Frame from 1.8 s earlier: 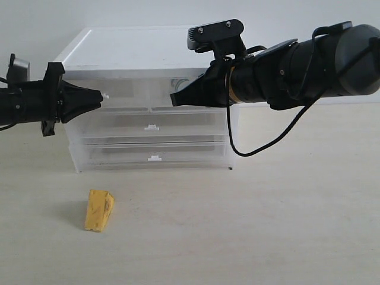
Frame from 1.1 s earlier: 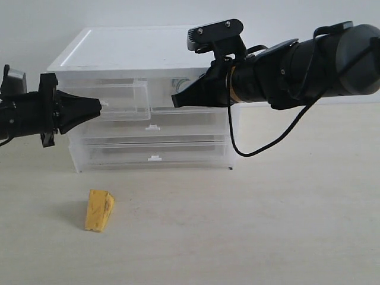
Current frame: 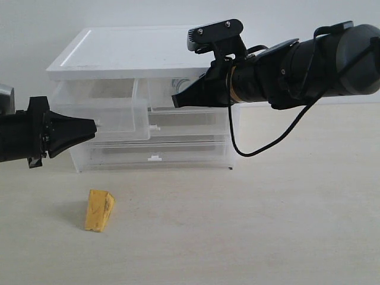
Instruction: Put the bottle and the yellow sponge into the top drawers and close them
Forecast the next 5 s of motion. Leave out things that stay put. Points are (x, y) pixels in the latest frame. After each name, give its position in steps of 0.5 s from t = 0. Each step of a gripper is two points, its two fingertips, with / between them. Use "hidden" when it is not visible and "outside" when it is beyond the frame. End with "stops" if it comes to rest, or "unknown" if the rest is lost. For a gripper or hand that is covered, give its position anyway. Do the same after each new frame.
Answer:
yellow sponge wedge: (99, 210) (99, 210) (99, 210) (99, 210) (99, 210) (99, 210) (99, 210) (99, 210) (99, 211) (99, 211) (98, 219)
small clear plastic drawer: (97, 112) (96, 115) (95, 116) (94, 119) (93, 120) (93, 121) (93, 121) (93, 121) (91, 120) stops
robot's left gripper: (96, 132)/(97, 129) (94, 135)/(94, 133) (93, 137)/(94, 135) (92, 139)/(98, 124) (98, 169)/(105, 157) (74, 193)/(92, 190) (65, 198)/(91, 199) (68, 198)/(97, 198) (83, 198)/(109, 199) (88, 204)/(113, 203) (100, 207)/(117, 207)

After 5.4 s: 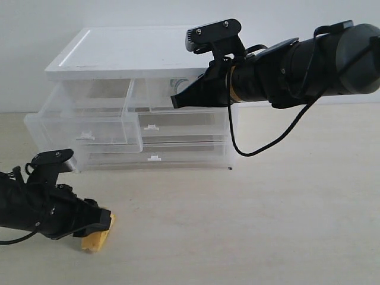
yellow sponge wedge: (97, 230) (75, 198) (62, 113) (74, 62) (89, 89) (95, 96) (96, 104) (96, 113) (96, 121) stops
robot's left gripper: (93, 221)/(111, 222) (66, 191)/(86, 192) (49, 104)/(70, 103) (61, 53)/(82, 53) (81, 87)/(100, 87) (84, 89)/(104, 89) (83, 88)/(109, 87) (66, 69)/(93, 68) (64, 140)/(90, 140) (57, 145)/(85, 145) (61, 149)/(88, 149)

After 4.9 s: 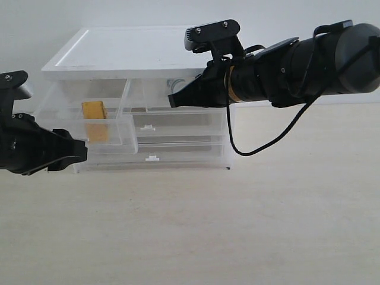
yellow sponge wedge: (96, 121) (96, 119) (97, 117) (100, 104) (102, 95) (104, 93) stops
small clear plastic drawer: (85, 121) (85, 119) (86, 117) (92, 107) (96, 100) (99, 96) (102, 93) stops
robot's left gripper: (60, 152)/(87, 152) (68, 140)/(95, 139) (79, 142)/(104, 141) (69, 108)/(96, 108) (70, 97)/(96, 97) (75, 89)/(101, 89) (79, 90)/(105, 89) (80, 94)/(100, 94) (55, 106)/(58, 106) (28, 145)/(30, 145) (12, 191)/(15, 191)
robot's right gripper: (191, 95)/(191, 95) (190, 95)/(190, 95) (190, 95)/(190, 95) (190, 95)/(190, 95) (190, 95)/(190, 95) (190, 95)/(190, 95) (189, 94)/(189, 94) (178, 98)/(192, 93) (189, 103)/(206, 99) (225, 119)/(226, 119) (300, 130)/(300, 130)

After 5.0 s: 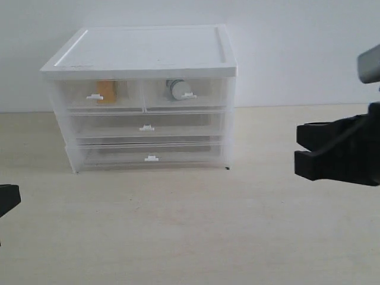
robot's left gripper: (12, 191)/(15, 191) (11, 198)/(14, 198) (19, 210)/(22, 210) (19, 209)/(21, 209) outside outside outside outside outside stops
robot's right gripper: (300, 130)/(300, 130) (329, 145)/(329, 145) (323, 149)/(323, 149) stops

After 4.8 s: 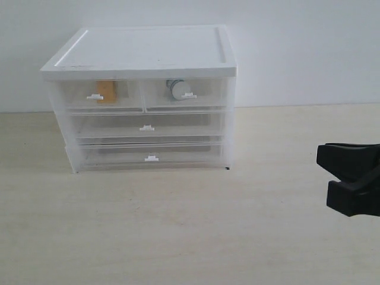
robot's right gripper: (322, 150)/(322, 149) (343, 137)/(344, 137) outside outside outside outside outside outside outside outside outside

